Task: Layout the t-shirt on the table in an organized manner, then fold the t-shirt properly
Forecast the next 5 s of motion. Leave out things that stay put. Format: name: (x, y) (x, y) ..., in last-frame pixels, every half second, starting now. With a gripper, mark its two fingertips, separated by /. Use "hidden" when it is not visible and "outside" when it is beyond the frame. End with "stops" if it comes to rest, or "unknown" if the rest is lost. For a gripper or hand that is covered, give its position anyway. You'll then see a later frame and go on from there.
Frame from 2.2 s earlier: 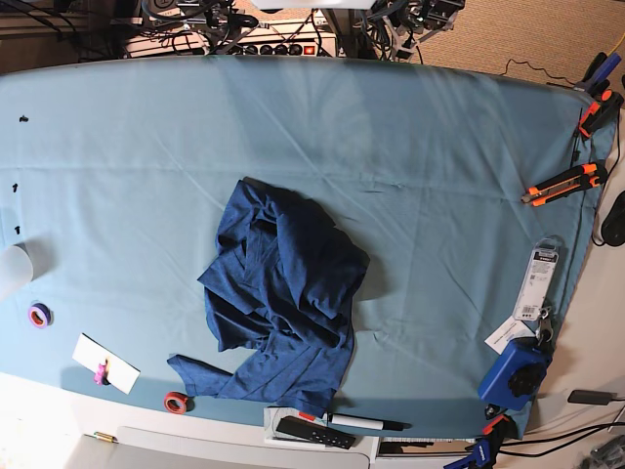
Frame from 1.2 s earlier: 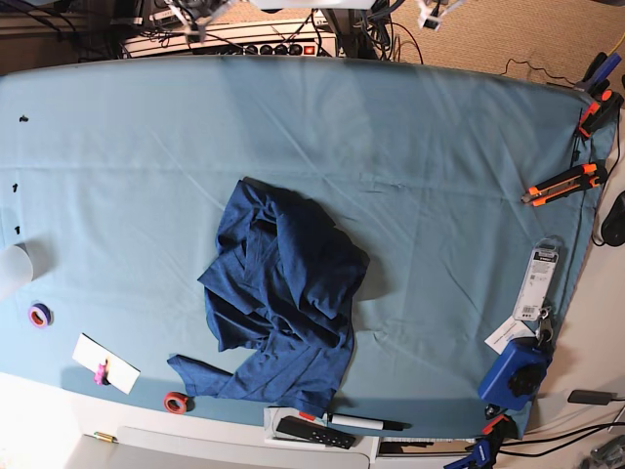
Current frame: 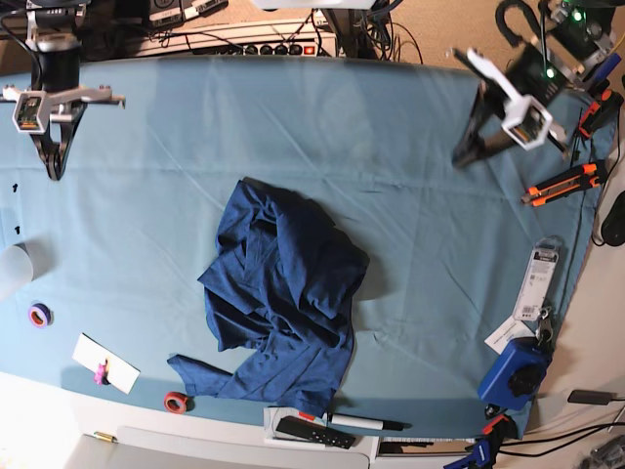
dark blue t-shirt: (280, 301) (280, 301) (280, 301) (280, 301) (280, 301) (280, 301) (281, 301) (283, 300) (286, 295) (291, 280) (296, 264)
robot's left gripper: (455, 159)/(454, 159) (469, 211)/(469, 211) (445, 252)/(429, 242) (393, 267)/(376, 255) (392, 263)/(375, 251) (392, 263)/(375, 251) (392, 263)/(375, 251) (399, 265)/(381, 254) stops
robot's right gripper: (68, 165)/(67, 165) (137, 203)/(136, 203) (209, 254)/(186, 254) (269, 255)/(241, 256) (307, 277)/(278, 280) (288, 279)/(287, 279) (293, 297)/(261, 297) (294, 294)/(267, 294) (340, 277)/(336, 278) (340, 195)/(337, 197) (374, 127)/(372, 130)

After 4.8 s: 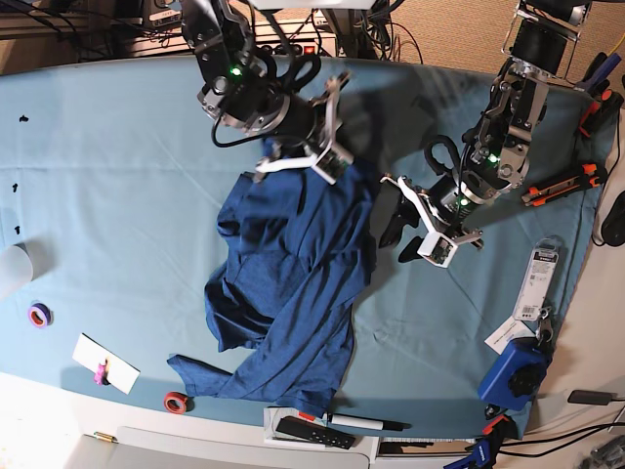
dark blue t-shirt: (291, 275) (303, 247) (303, 247) (303, 246) (288, 241) (264, 231) (239, 222) (226, 220) stops
robot's left gripper: (401, 264)/(383, 253) (402, 264)/(384, 253) (408, 267)/(390, 256) (406, 267)/(388, 256) (406, 267)/(388, 256) (413, 255)/(396, 245) (414, 254)/(397, 245) (404, 251)/(388, 241) (378, 272)/(362, 261) (295, 286)/(279, 276) (221, 291)/(205, 272)
robot's right gripper: (343, 144)/(341, 147) (405, 106)/(388, 136) (277, 241)/(245, 249) (212, 270)/(186, 267) (231, 305)/(210, 300) (189, 270)/(188, 270) (108, 166)/(107, 166) (87, 150)/(73, 150) (111, 205)/(92, 203) (196, 203)/(177, 202) (196, 216)/(177, 214)

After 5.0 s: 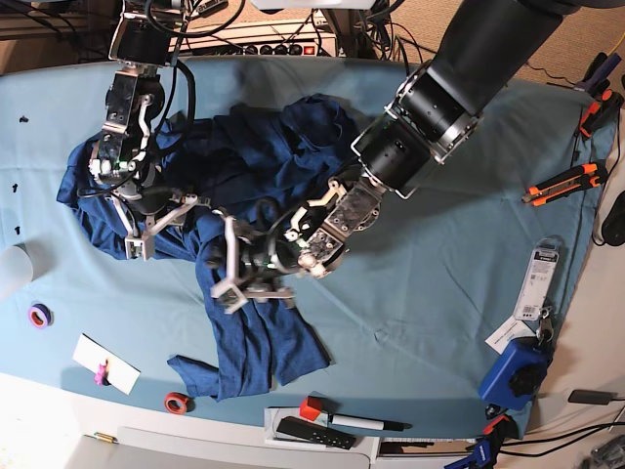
robot's left gripper: (221, 291)/(205, 272) (235, 292)/(219, 276) (225, 272)/(209, 256) (208, 260)/(207, 258) (269, 270)/(268, 269) (370, 369)/(370, 368) (315, 327)/(300, 314) (202, 244)/(189, 219) (218, 235)/(203, 212) (241, 237)/(226, 214) (267, 239)/(252, 217)
robot's right gripper: (196, 216)/(177, 214) (173, 254)/(153, 252) (103, 191)/(86, 184) (116, 183)/(101, 175) (116, 183)/(101, 175) (114, 183)/(100, 174) (114, 190)/(100, 182) (124, 193)/(110, 188) (155, 243)/(143, 238) (197, 229)/(195, 229) (86, 242)/(84, 242)

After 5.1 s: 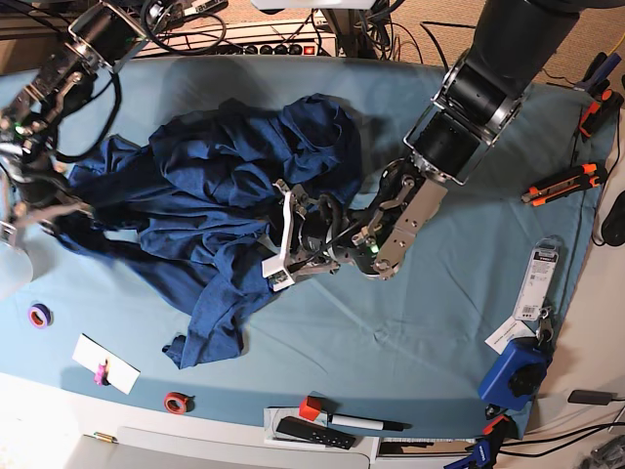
dark blue t-shirt: (221, 206) (204, 201) (195, 194) (191, 191) stops
robot's left gripper: (269, 239)/(253, 217) (270, 226)/(254, 205) stops
robot's right gripper: (71, 229)/(69, 229) outside outside outside (100, 206)/(76, 207) (121, 206)/(101, 203) (57, 193)/(37, 187) (80, 214)/(62, 209) (75, 189)/(56, 183) (85, 180)/(83, 180) (103, 182)/(97, 181)

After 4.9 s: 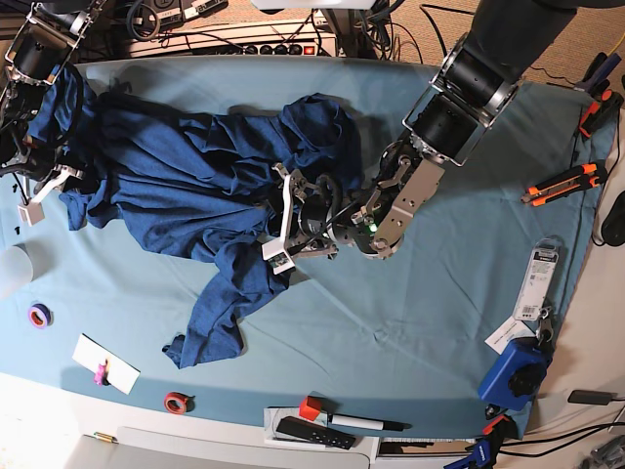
robot's left gripper: (272, 226)/(256, 204) (271, 226)/(256, 204) (271, 226)/(256, 204) (272, 226)/(256, 204) (272, 226)/(256, 204) (272, 226)/(256, 204) (272, 226)/(257, 204) (272, 226)/(257, 204) (272, 226)/(257, 204) (272, 226)/(257, 204) (320, 269)/(305, 260)
robot's right gripper: (100, 183)/(99, 182) (105, 201)/(94, 199) (128, 198)/(116, 195) (118, 200)/(108, 196) (74, 194)/(65, 186) (79, 188)/(78, 188) (29, 167)/(28, 166) (61, 200)/(48, 191) (105, 200)/(93, 192) (116, 196)/(115, 195) (53, 226)/(52, 225)

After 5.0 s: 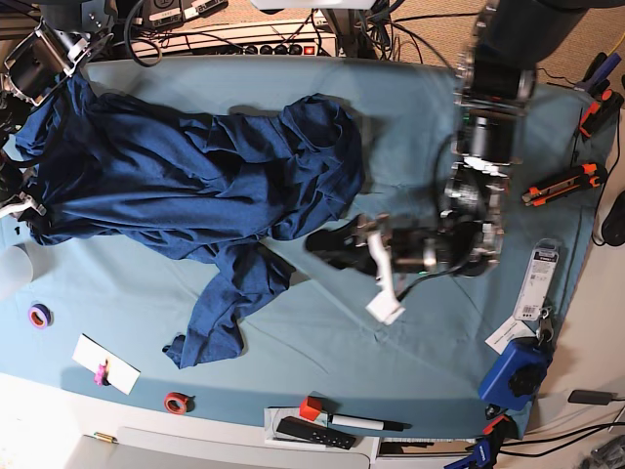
dark blue t-shirt: (186, 187) (186, 187) (186, 187) (186, 187) (186, 187) (186, 187) (186, 187) (194, 197) (209, 213) (217, 226) (200, 221)
robot's left gripper: (320, 269)/(305, 260) (321, 205)/(312, 195) (290, 155)/(283, 134) (342, 187)/(336, 157) (303, 164)/(294, 128) (305, 173)/(285, 145) (284, 148)/(264, 122) (271, 143)/(269, 140) (310, 228)/(308, 226) (404, 339)/(401, 336) (414, 253)/(411, 251)
robot's right gripper: (53, 226)/(52, 225) (54, 227)/(52, 226) (54, 227)/(53, 226) (54, 225)/(53, 224) (55, 225)/(54, 224) (55, 225)/(54, 224) (56, 224)/(54, 223) (56, 224)/(54, 223) (50, 230)/(48, 229) (27, 251)/(26, 250) (26, 248)/(25, 246)

